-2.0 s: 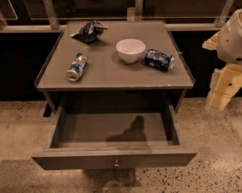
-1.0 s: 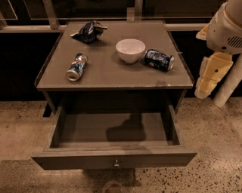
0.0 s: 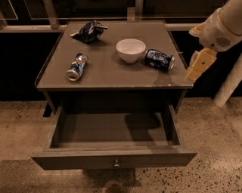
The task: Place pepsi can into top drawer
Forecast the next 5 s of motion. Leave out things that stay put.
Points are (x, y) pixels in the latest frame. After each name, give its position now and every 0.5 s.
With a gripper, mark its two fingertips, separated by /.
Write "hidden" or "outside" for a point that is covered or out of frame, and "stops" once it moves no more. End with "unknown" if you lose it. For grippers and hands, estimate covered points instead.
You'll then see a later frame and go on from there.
robot gripper: (188, 82)/(188, 72) (182, 79)/(182, 68) (177, 76)/(176, 65) (171, 74)/(171, 62) (165, 74)/(166, 60) (161, 72)/(164, 57) (160, 75)/(163, 58) (159, 73)/(163, 59) (158, 70)/(162, 59) stops

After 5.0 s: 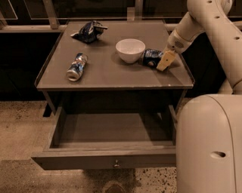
blue pepsi can: (157, 59) (164, 56) (168, 59) (170, 62) (173, 62) (180, 74) (182, 93) (178, 105) (169, 109) (164, 111) (159, 112)
robot gripper: (159, 69)/(162, 59) (166, 68)/(169, 57) (170, 73)/(173, 60) (173, 78)/(176, 64) (176, 78)/(179, 63) (181, 92)/(186, 74) (183, 111)/(187, 94) (179, 120)/(183, 106) (171, 125)/(174, 111) (166, 125)/(169, 112) (161, 126)/(165, 113)

